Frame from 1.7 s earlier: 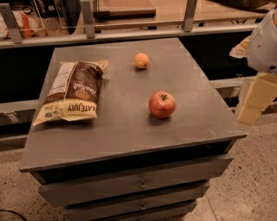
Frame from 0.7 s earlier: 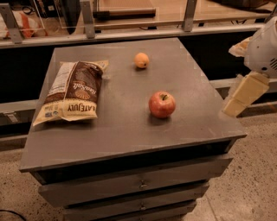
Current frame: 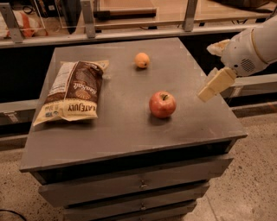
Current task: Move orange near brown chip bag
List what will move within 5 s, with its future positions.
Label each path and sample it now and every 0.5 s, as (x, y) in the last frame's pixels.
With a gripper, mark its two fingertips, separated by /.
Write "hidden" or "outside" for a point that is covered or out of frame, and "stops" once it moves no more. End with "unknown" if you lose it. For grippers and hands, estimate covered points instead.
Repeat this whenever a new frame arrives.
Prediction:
robot gripper: (197, 98)/(208, 48) (185, 90)/(199, 46) (173, 81)/(190, 44) (165, 76)/(185, 43) (162, 77)/(183, 47) (157, 78)/(177, 49) (151, 76)/(167, 46) (147, 73)/(161, 44) (144, 73)/(156, 44) (139, 73)/(150, 46) (137, 69)/(143, 51)

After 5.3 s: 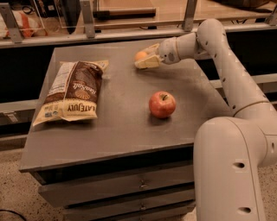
small orange: (142, 59) (137, 60) (133, 60) (128, 69) (125, 76) (122, 74) (119, 74) (115, 77) (111, 80) (110, 82) (110, 82)
robot gripper: (135, 65)/(138, 54) (131, 65)/(134, 54) (126, 66)/(130, 54) (122, 75)/(126, 64) (118, 83)/(122, 71) (115, 80)/(119, 68) (113, 80)/(116, 68) (108, 83)/(112, 71) (105, 87)/(109, 74) (103, 90)/(108, 76) (103, 92)/(112, 74)

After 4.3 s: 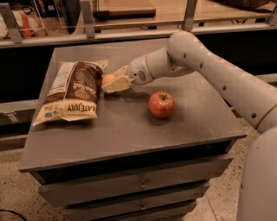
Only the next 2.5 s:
robot gripper: (103, 89)/(107, 77) (103, 91)/(111, 75) (104, 93)/(114, 73) (105, 95)/(119, 69) (109, 92)/(126, 62) (113, 88)/(131, 57)

